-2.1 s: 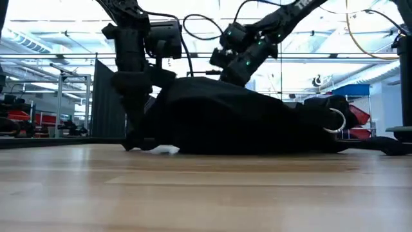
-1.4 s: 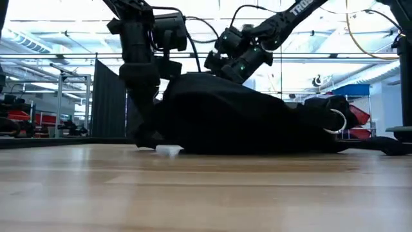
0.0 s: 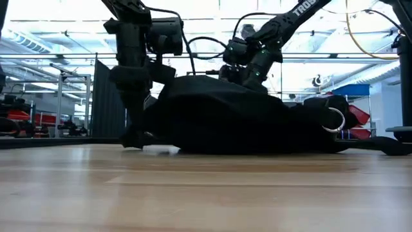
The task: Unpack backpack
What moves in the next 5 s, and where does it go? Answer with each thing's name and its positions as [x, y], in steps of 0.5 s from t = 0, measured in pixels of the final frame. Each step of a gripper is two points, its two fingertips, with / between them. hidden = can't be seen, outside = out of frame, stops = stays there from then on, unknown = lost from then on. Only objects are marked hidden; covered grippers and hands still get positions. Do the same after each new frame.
left gripper: [137, 133]/[142, 131] [153, 121]/[158, 119] [151, 117]/[157, 114] [159, 116]/[167, 112] [156, 116]/[163, 113] [155, 116]/[161, 114] [149, 121]/[155, 119] [157, 130]/[165, 127] [162, 120]/[175, 116] [165, 131]/[183, 126] [157, 134]/[174, 129]
right gripper: [233, 125]/[238, 127] [212, 112]/[218, 115] [202, 110]/[207, 113] [196, 110]/[201, 113] [197, 115]/[202, 118] [199, 123]/[204, 126] [217, 126]/[223, 128] [226, 125]/[232, 127] [227, 125]/[233, 127] [227, 125]/[233, 127] [221, 121]/[227, 124]

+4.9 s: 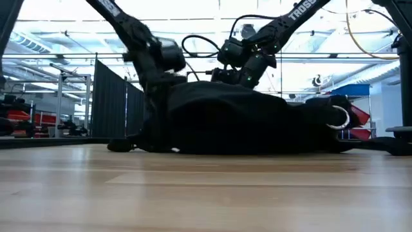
left gripper: [162, 137]/[180, 132] [136, 122]/[147, 118] [135, 139]/[148, 134] [158, 128]/[169, 124] [168, 127]/[179, 123] [170, 132]/[182, 128] [174, 134]/[183, 131] [178, 136]/[185, 134] stops
right gripper: [223, 122]/[229, 125] [212, 116]/[219, 119] [207, 112]/[215, 117] [208, 111]/[217, 117] [209, 111]/[218, 118] [210, 112]/[219, 119] [208, 117]/[218, 123] [206, 123]/[217, 128] [203, 124]/[213, 129] [199, 125]/[209, 130] [197, 124]/[207, 129]

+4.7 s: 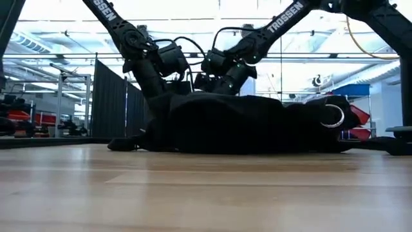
black backpack: [240, 124] [240, 124] [240, 123] [240, 123] [241, 123] [240, 122] [229, 121] [213, 120] [205, 120] [205, 120] [211, 118]
left gripper: [180, 137]/[185, 135] [180, 137]/[185, 135] [180, 137]/[185, 135] [180, 137]/[185, 135] [179, 137]/[184, 135] [169, 139]/[174, 137] [149, 138]/[154, 136] [132, 132]/[139, 130] [141, 117]/[151, 114] [165, 107]/[177, 103] [182, 119]/[195, 115]
right gripper: [197, 125]/[207, 130] [198, 123]/[207, 128] [198, 122]/[206, 126] [198, 121]/[205, 125] [206, 123]/[212, 126] [227, 126]/[233, 128] [252, 130]/[259, 130] [269, 126]/[277, 127] [251, 118]/[262, 121] [221, 122]/[234, 127] [228, 128]/[239, 131]

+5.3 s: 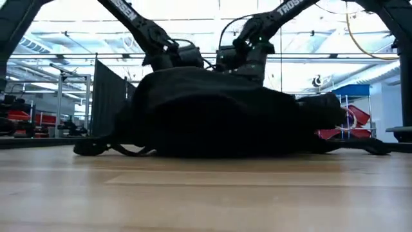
black backpack: [220, 115] [227, 113] [226, 117] [220, 118] [219, 114] [216, 115] [214, 116] [215, 116] [214, 116] [212, 116] [210, 114]
left gripper: [187, 129]/[197, 126] [183, 131]/[189, 129] [182, 131]/[188, 130] [182, 131]/[188, 130] [182, 131]/[188, 130] [182, 131]/[188, 130] [183, 130]/[189, 128] [183, 129]/[189, 127] [182, 127]/[188, 125] [182, 123]/[189, 121] [187, 110]/[193, 108]
right gripper: [243, 128]/[251, 129] [274, 113]/[283, 113] [294, 134]/[304, 135] [280, 137]/[291, 138] [252, 113]/[264, 117] [256, 132]/[270, 137] [227, 130]/[237, 135] [227, 131]/[236, 135] [221, 129]/[228, 133] [215, 125]/[222, 129] [211, 111]/[218, 115]

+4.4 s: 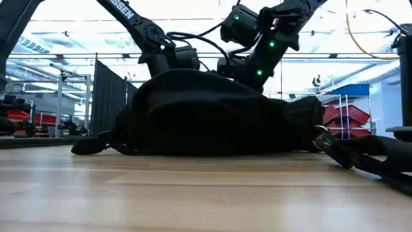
black backpack: [212, 116] [210, 115] [208, 113] [206, 108] [207, 95] [196, 94] [193, 106] [192, 114] [195, 115] [233, 119] [295, 125]
white mesh pouch with yellow trim: hidden hidden hidden hidden [180, 66] [160, 64] [136, 102] [137, 109] [141, 109] [200, 109] [295, 111]
left gripper: [182, 125]/[188, 123] [186, 113]/[193, 110] [191, 100]/[197, 98] [192, 82]/[198, 80] [189, 49]/[195, 46] [166, 43]/[173, 40] [147, 59]/[153, 56] [141, 77]/[145, 75] [149, 79]/[153, 78] [159, 91]/[163, 89] [169, 110]/[175, 106]
right gripper: [216, 128]/[223, 131] [212, 114]/[219, 118] [208, 100]/[214, 104] [202, 82]/[209, 86] [194, 50]/[200, 55] [174, 44]/[179, 49] [164, 54]/[173, 62] [176, 79]/[185, 85] [200, 99]/[209, 104] [231, 115]/[241, 118] [267, 129]/[278, 129]

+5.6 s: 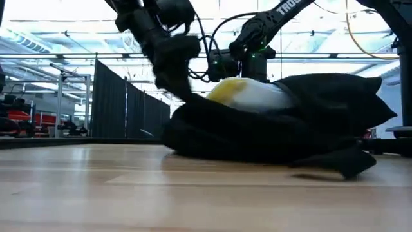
black backpack: [278, 122] [277, 122] [263, 122] [265, 122] [267, 120] [264, 112] [257, 107] [240, 114] [233, 118] stops
white mesh pouch with yellow trim: [269, 103] [268, 104] [245, 106] [255, 102] [265, 89] [265, 65] [235, 53] [189, 34] [155, 49] [130, 86] [105, 123]
left gripper: [187, 107]/[205, 102] [200, 90]/[209, 90] [162, 130]/[175, 125] [161, 131]/[171, 126] [203, 111]/[214, 103] [222, 71]/[231, 61] [214, 43]/[222, 37] [184, 12]/[192, 11] [165, 26]/[174, 25] [153, 69]/[165, 67] [141, 112]/[155, 109]
right gripper: [250, 121]/[263, 121] [250, 121]/[261, 121] [247, 122]/[257, 122] [253, 123]/[262, 123] [250, 112]/[258, 112] [247, 75]/[255, 75] [223, 54]/[229, 57] outside outside outside [207, 113]/[218, 117]

